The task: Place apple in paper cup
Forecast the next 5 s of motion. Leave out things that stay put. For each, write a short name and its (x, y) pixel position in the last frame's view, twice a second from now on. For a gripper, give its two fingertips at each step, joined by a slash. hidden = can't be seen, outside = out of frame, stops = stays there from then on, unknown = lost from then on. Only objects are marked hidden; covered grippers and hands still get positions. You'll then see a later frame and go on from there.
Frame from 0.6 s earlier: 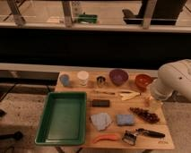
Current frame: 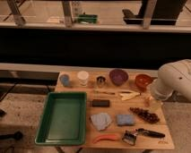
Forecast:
robot's right gripper: (151, 110)/(147, 88) (151, 110)/(147, 88) (151, 110)/(147, 88) (150, 110)/(147, 88) (150, 110)/(147, 88) (148, 114)/(144, 92) (146, 117)/(142, 96) (142, 120)/(138, 100) (147, 112)/(142, 92) (153, 104)/(149, 85) (153, 110)/(149, 91)

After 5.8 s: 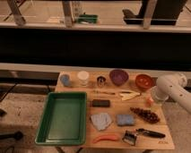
red-yellow apple: (150, 101) (151, 102) (151, 103) (152, 103) (153, 104) (153, 105) (154, 105) (154, 106) (151, 105) (146, 103) (141, 101)
robot's right gripper: (152, 109)/(148, 91) (153, 106)/(148, 88) (156, 107)/(153, 89) (155, 106)/(153, 88) (155, 110)/(153, 93) (156, 112)/(153, 95) (156, 112)/(153, 97) (157, 107)/(155, 99) (155, 101)/(154, 100) (151, 101)/(151, 100) (150, 101)/(149, 99)

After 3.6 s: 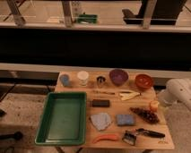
red-yellow apple: (154, 106) (150, 104) (145, 103) (140, 101) (135, 99) (131, 97) (126, 96) (121, 94) (117, 92) (112, 90) (107, 89)
robot's right gripper: (156, 106)/(155, 101) (154, 101)/(154, 100) (150, 100)/(150, 99) (149, 100)/(149, 99) (145, 99)/(145, 97) (139, 96)/(139, 95) (135, 94)/(134, 93) (127, 93)/(126, 91) (119, 91)/(118, 90) (112, 89)/(111, 88) (107, 87)/(106, 86)

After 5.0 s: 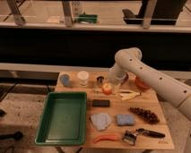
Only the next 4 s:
red-yellow apple: (107, 89) (105, 87) (104, 86) (102, 84) (100, 83) (99, 81) (97, 80) (95, 79) (94, 77)
robot's right gripper: (107, 87)/(106, 86) (103, 85)/(102, 84) (100, 83)/(99, 82) (97, 81)/(96, 80) (96, 80)/(95, 79) (94, 78)/(93, 77) (93, 77)/(93, 76) (92, 76)/(92, 75) (92, 75)/(92, 74)

